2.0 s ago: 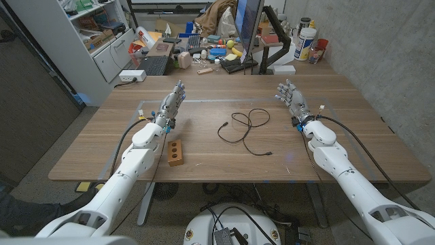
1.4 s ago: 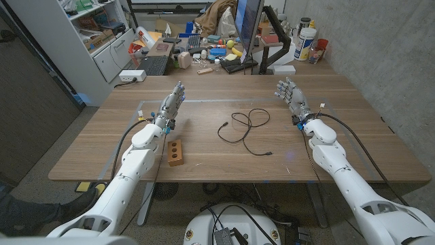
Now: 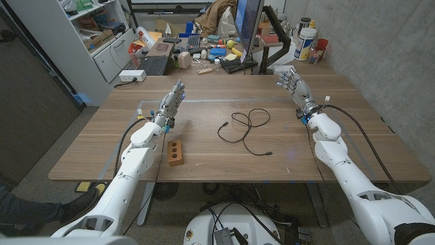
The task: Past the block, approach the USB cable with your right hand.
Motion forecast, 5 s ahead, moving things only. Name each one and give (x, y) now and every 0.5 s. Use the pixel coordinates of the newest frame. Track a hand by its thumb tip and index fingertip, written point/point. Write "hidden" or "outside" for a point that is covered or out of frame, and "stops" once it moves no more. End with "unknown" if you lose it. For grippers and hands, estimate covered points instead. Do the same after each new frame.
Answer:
right robot hand: (295, 73)/(292, 68) (293, 72)/(291, 66) (290, 71)/(289, 64) (286, 70)/(285, 63) (281, 70)/(279, 63) (276, 70)/(273, 63) (272, 70)/(268, 63) (268, 72)/(265, 63) (264, 76)/(261, 65) (260, 81)/(256, 67) (256, 83)/(252, 69)

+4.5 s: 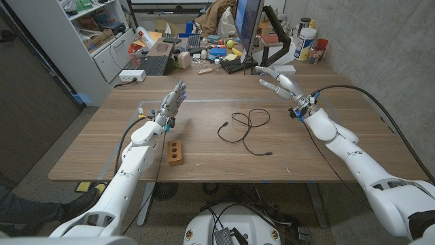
right robot hand: (260, 81)/(256, 67) (256, 83)/(252, 69) (252, 87)/(248, 73) (249, 92)/(245, 77) (248, 96)/(243, 82) (246, 98)/(242, 85) (245, 101)/(240, 89) (244, 103)/(240, 92) (243, 105)/(240, 95) (242, 107)/(240, 98) (240, 109)/(239, 101)

